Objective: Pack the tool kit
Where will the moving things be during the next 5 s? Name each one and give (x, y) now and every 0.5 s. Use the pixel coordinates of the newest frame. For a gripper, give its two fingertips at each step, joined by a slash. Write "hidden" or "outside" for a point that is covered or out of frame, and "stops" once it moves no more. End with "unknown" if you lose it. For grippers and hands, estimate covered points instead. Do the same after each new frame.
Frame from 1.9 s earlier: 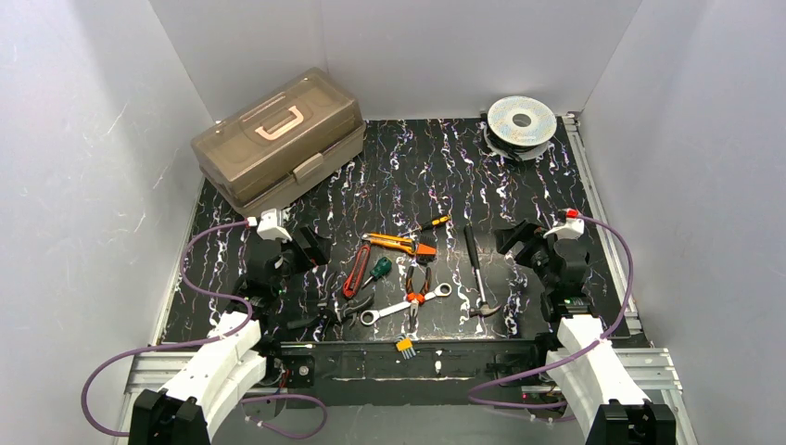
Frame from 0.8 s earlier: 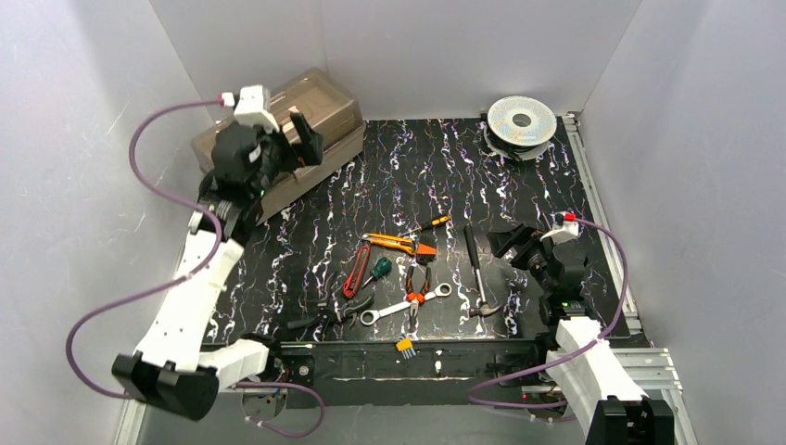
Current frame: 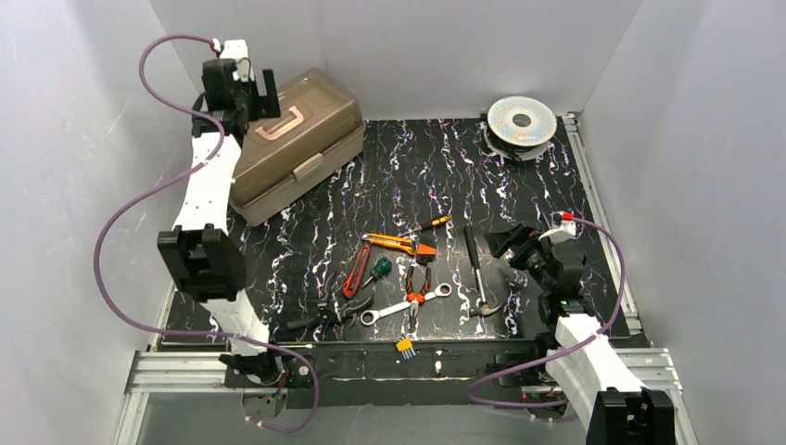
tan plastic toolbox: (279, 146) (279, 146) (294, 152) (309, 159) (318, 162) (318, 162) (321, 165) (335, 177) stops
robot's left gripper: (234, 104)/(272, 102) (223, 116)/(254, 109) (239, 122)/(258, 115) (274, 154)/(288, 146) (270, 134)/(295, 122) (287, 132)/(306, 120) (298, 124)/(307, 120) (316, 144)/(333, 139) (292, 136)/(316, 125) (287, 159)/(310, 146) (298, 175)/(319, 163)
robot's right gripper: (488, 232)/(511, 241) (488, 233)/(510, 242) (487, 234)/(509, 242) (485, 235)/(507, 243) (467, 208)/(485, 213) (447, 190)/(465, 197) (427, 190)/(444, 198) (410, 185)/(421, 198) (391, 188)/(397, 203) (382, 181)/(385, 195) (383, 184)/(386, 196)

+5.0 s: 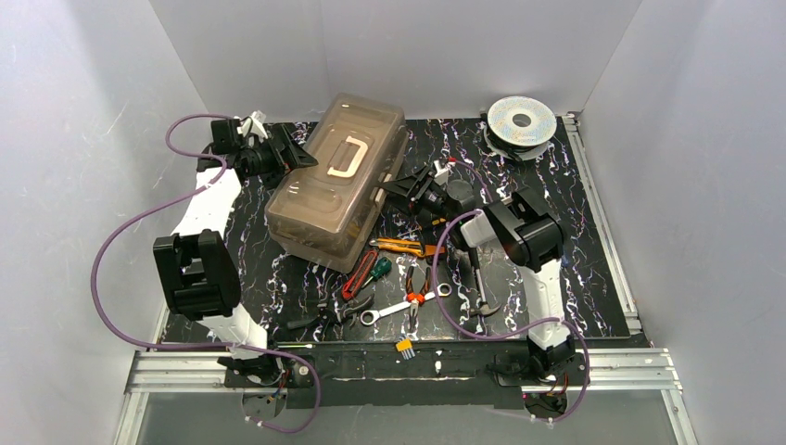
tan plastic toolbox: (336, 182) (341, 182) (343, 182) (343, 182) (343, 182) (343, 182) (343, 182) (351, 185) stops
robot's left gripper: (298, 176)/(318, 163) (300, 175)/(321, 163) (304, 175)/(326, 165) (299, 173)/(324, 165) (332, 159)/(356, 166) (357, 164)/(382, 175) (367, 167)/(379, 170) (365, 160)/(372, 159) (366, 159)/(372, 158) (367, 154)/(374, 154) (367, 175)/(382, 181)
robot's right gripper: (382, 184)/(384, 195) (385, 184)/(393, 196) (391, 181)/(405, 193) (418, 181)/(432, 194) (430, 192)/(450, 198) (443, 205)/(465, 210) (449, 203)/(469, 210) (447, 204)/(467, 211) (420, 161)/(420, 161) (383, 158)/(383, 158) (448, 160)/(448, 160)

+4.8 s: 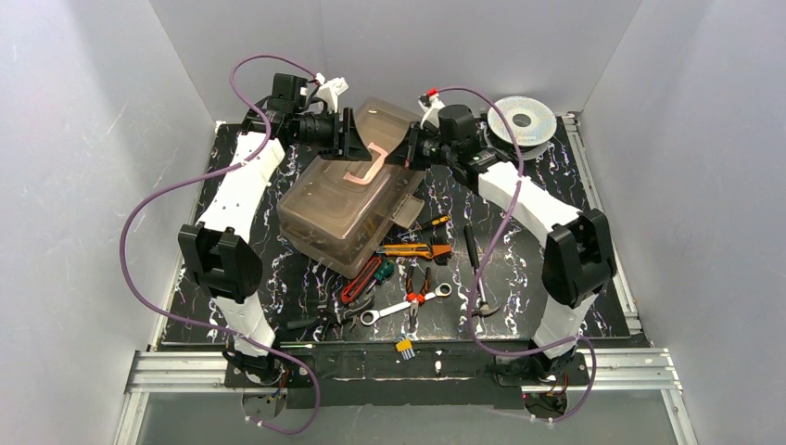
robot's left gripper: (363, 158)/(372, 158) (365, 175)/(381, 183) (367, 173)/(385, 184) (356, 171)/(385, 191) (341, 164)/(373, 180) (355, 169)/(381, 184) (374, 170)/(395, 185) (375, 170)/(391, 178) (376, 164)/(386, 165) (378, 161)/(386, 162) (370, 161)/(381, 163)
robot's right gripper: (388, 159)/(388, 159) (453, 157)/(453, 157) (455, 165)/(455, 165) (455, 165)/(455, 165) (455, 166)/(455, 166) (454, 167)/(457, 167) (453, 166)/(456, 167) (421, 151)/(422, 151) (397, 156)/(397, 156) (386, 158)/(386, 158) (384, 160)/(384, 160)

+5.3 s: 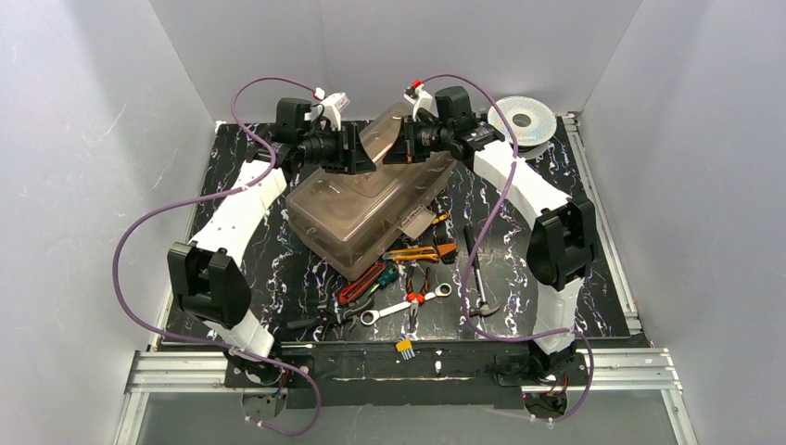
tan plastic toolbox: (370, 189) (370, 189) (370, 189) (370, 189) (370, 189) (370, 189) (369, 188) (367, 187) (362, 185) (355, 180) (347, 177)
red utility knife: (361, 284) (361, 284) (361, 284) (361, 284) (361, 284) (361, 284) (366, 286) (371, 289) (371, 289) (373, 290) (382, 293)
green-handled screwdriver: (382, 283) (382, 283) (382, 283) (382, 283) (382, 283) (382, 283) (387, 287) (393, 292) (393, 293) (394, 294) (401, 299)
robot's left gripper: (363, 165)/(376, 167) (363, 167)/(376, 171) (361, 165)/(374, 169) (359, 164)/(371, 167) (361, 160)/(371, 163) (368, 156)/(372, 157) (371, 155)/(372, 155) (362, 142)/(363, 142) (347, 135)/(348, 135) (338, 133)/(339, 133) (299, 123)/(299, 123)
robot's right gripper: (384, 160)/(384, 160) (394, 151)/(394, 151) (394, 156)/(394, 156) (394, 156)/(394, 155) (413, 161)/(413, 161) (427, 183)/(427, 183) (437, 203)/(437, 203) (429, 204)/(444, 214) (428, 169)/(442, 179) (427, 172)/(433, 176) (430, 173)/(431, 174)

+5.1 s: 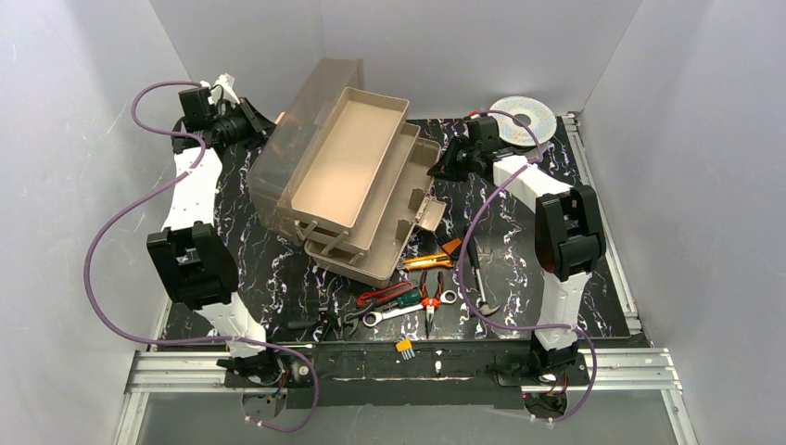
tan plastic toolbox: (345, 176) (340, 175) (335, 179) (330, 185) (329, 182) (328, 176) (328, 176) (328, 176) (327, 174) (327, 164) (335, 160)
orange-handled pliers: (431, 299) (433, 300) (434, 300) (435, 300) (435, 300) (435, 300) (435, 300) (435, 300) hidden (452, 270) (469, 251)
red utility knife: (384, 294) (386, 294) (388, 294) (389, 295) (389, 295) (389, 295) (389, 295) (389, 295) (387, 296) (400, 262) (414, 244)
green-handled screwdriver: (403, 300) (405, 300) (406, 300) (406, 301) (407, 301) (407, 301) (407, 301) (407, 301) hidden (413, 267) (428, 250)
silver ring wrench: (409, 309) (411, 309) (411, 310) (411, 310) (411, 310) (411, 310) (411, 310) (411, 310) (412, 309) (423, 275) (438, 257)
orange box cutter: (426, 262) (427, 262) (429, 263) (431, 264) (432, 265) (435, 266) (435, 266) (435, 266) (435, 263) hidden (452, 224)
black pliers: (330, 321) (330, 321) (330, 321) (330, 321) (330, 321) (330, 321) (330, 321) (330, 321) (331, 321) (343, 303) (361, 285)
robot's left gripper: (280, 130)/(281, 129) (271, 141)/(271, 140) (231, 155)/(245, 139) (227, 144)/(240, 126) (197, 130)/(222, 109) (312, 163)/(341, 160) (358, 226)/(383, 242) (352, 318)/(374, 333) (349, 321)/(373, 329) (376, 274)/(400, 283) (395, 263)/(417, 274)
robot's right gripper: (432, 172)/(433, 173) (432, 172)/(433, 173) (434, 173)/(435, 174) (434, 174)/(435, 174) (428, 160)/(429, 161) (418, 131)/(433, 139) (442, 185)/(460, 187) (414, 313)/(429, 307) (417, 309)/(430, 305) (439, 262)/(452, 261) (446, 228)/(471, 228)

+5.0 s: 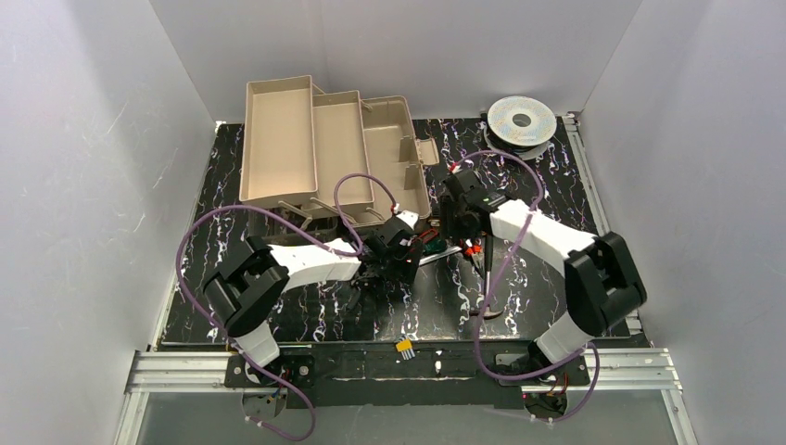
orange-handled pliers: (470, 250) (470, 250) (469, 248) (468, 246) (464, 244) (454, 210) (419, 170) (399, 181) (392, 200) stops
robot's left gripper: (393, 266)/(414, 276) (394, 253)/(417, 266) (367, 238)/(392, 250) (334, 211)/(363, 222) (321, 210)/(352, 220) (306, 212)/(339, 223) (300, 201)/(335, 216) (298, 208)/(333, 224) (298, 207)/(332, 224) (309, 210)/(343, 229) (346, 224)/(372, 249)
robot's right gripper: (443, 236)/(462, 235) (462, 235)/(485, 235) (465, 235)/(480, 236) (474, 225)/(474, 225) (469, 233)/(485, 235) (474, 226)/(475, 226) (463, 186)/(464, 186) (418, 154)/(418, 154) (400, 168)/(404, 168) (414, 163)/(435, 166) (470, 234)/(496, 239)

